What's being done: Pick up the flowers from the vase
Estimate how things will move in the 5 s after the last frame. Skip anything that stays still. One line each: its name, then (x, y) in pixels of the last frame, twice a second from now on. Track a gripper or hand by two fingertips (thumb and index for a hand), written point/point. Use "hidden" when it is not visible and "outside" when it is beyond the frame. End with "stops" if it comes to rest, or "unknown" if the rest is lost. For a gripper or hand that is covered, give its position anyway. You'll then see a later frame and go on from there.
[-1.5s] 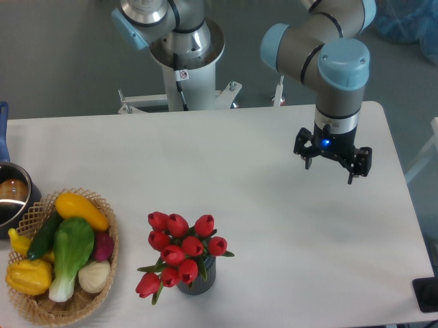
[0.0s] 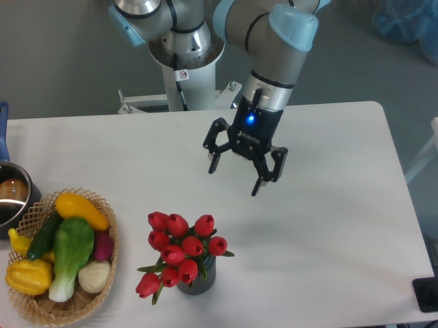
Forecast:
red tulip bouquet: (182, 254) (182, 254) (182, 254) (182, 254) (181, 255) (181, 257) (188, 258) (199, 240) (218, 220) (239, 202) (282, 197)
gripper: (251, 190)/(212, 170) (231, 224)/(193, 201) (230, 249)/(192, 222) (230, 258)/(192, 229) (222, 267)/(186, 236) (205, 262)/(187, 246) (200, 251)/(199, 250) (206, 234)/(205, 233) (220, 213)/(219, 212) (237, 199)/(235, 198) (277, 183)/(276, 182)

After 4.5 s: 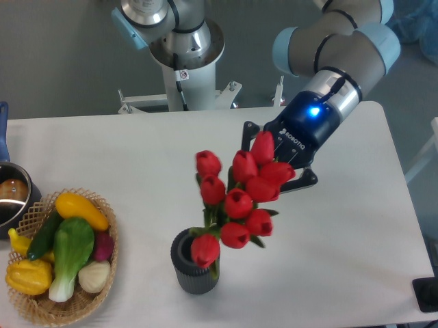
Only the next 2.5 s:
red tulip bouquet: (239, 202) (282, 197) (324, 193) (331, 211) (328, 215) (315, 215)
human hand: outside outside outside outside (216, 315)/(171, 271) (216, 290)/(172, 263)
gripper: (237, 199)/(235, 198) (277, 183)/(276, 182) (321, 192)/(321, 192) (336, 204)/(336, 204) (334, 197)/(334, 197) (326, 191)/(326, 191)

